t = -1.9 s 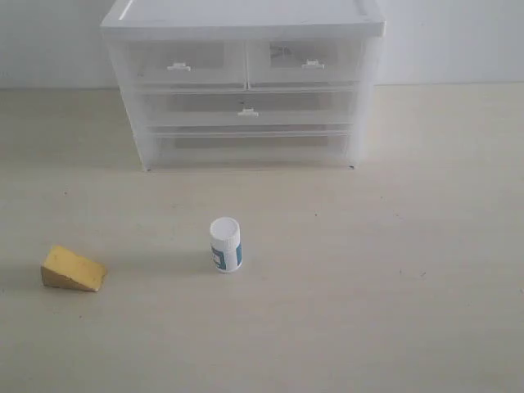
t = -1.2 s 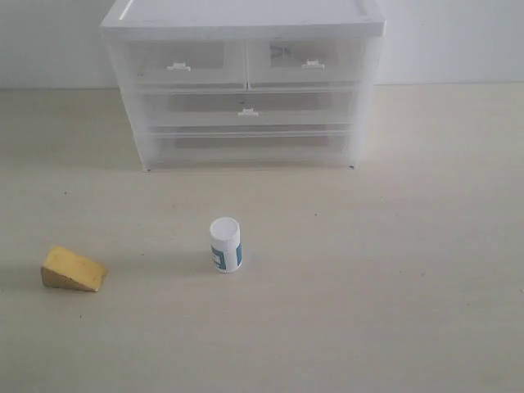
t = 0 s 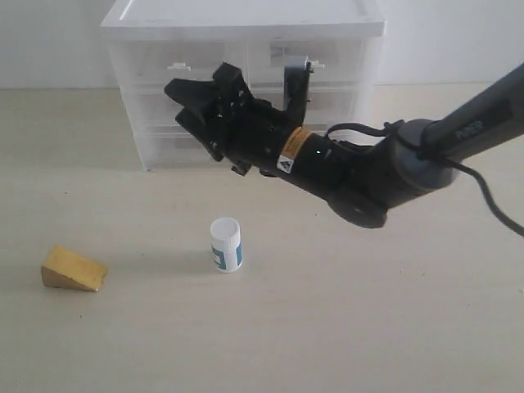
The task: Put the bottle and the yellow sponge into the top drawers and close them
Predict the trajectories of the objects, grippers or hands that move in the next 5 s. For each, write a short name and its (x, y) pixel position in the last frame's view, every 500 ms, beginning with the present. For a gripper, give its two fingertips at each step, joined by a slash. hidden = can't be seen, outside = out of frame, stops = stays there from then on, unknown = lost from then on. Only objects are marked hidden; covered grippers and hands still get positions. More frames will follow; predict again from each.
yellow wedge sponge: (73, 269) (73, 269) (73, 269) (73, 269) (73, 269) (57, 257) (97, 113) (163, 86) (169, 144) hidden (176, 85)
small clear plastic drawer: (183, 63) (183, 63) (154, 102) (160, 113) (161, 115) (161, 115) (161, 115) (161, 115) (161, 115) (165, 106) (174, 80)
robot's right gripper: (171, 81)/(180, 111) (175, 69)/(176, 71) (142, 143)/(143, 144) (67, 213)/(111, 205) (39, 307)/(79, 249) (48, 283)/(70, 256) (80, 93)/(114, 67) (142, 106)/(170, 86) (98, 100)/(110, 89) (170, 154)/(171, 152) (177, 87)/(178, 85)

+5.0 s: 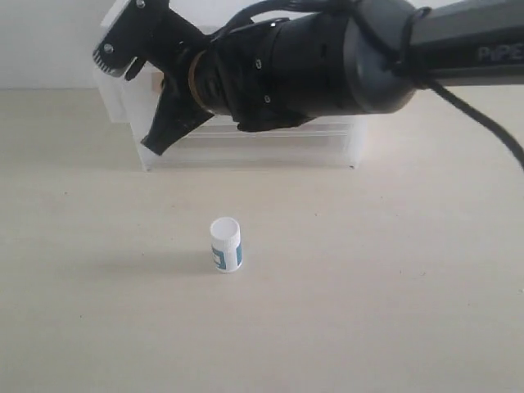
yellow wedge sponge: (176, 85) (184, 59) stops
white bottle with teal label: (226, 245) (226, 245) (226, 245) (226, 245) (226, 245) (226, 245) (226, 245) (226, 245) (237, 200) (266, 86) hidden
small clear plastic drawer: (174, 80) (183, 63) stops
small clear plastic drawer: hidden (306, 61) (306, 61) (306, 61) (308, 66) (314, 77) stops
robot's right gripper: (177, 87)/(178, 85) (210, 52)/(210, 52) (341, 58)/(341, 59) (331, 59)/(335, 94) (311, 69)/(311, 73) (314, 107)/(314, 108) (280, 187)/(295, 198) (224, 263)/(259, 214) (215, 267)/(233, 240) (236, 157)/(251, 121) (326, 11)/outside

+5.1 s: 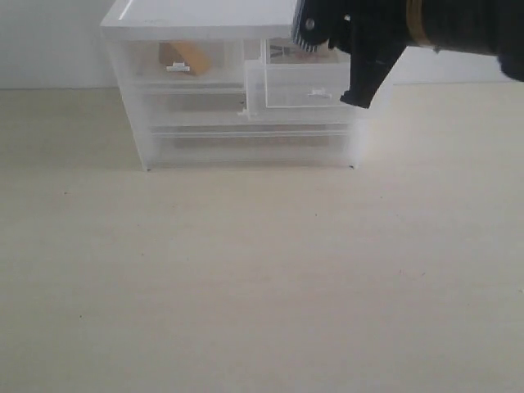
white bottle with teal label: hidden hidden (300, 87) hidden hidden (297, 56) stops
small clear plastic drawer: (315, 79) (315, 79) (314, 77) (309, 67) (306, 61) stops
robot's right gripper: (329, 35)/outside (318, 57)/(326, 1) (309, 51)/outside (294, 88)/(294, 88) (298, 52)/(298, 52) (355, 74)/(355, 74) (467, 234)/(467, 234) outside outside stops

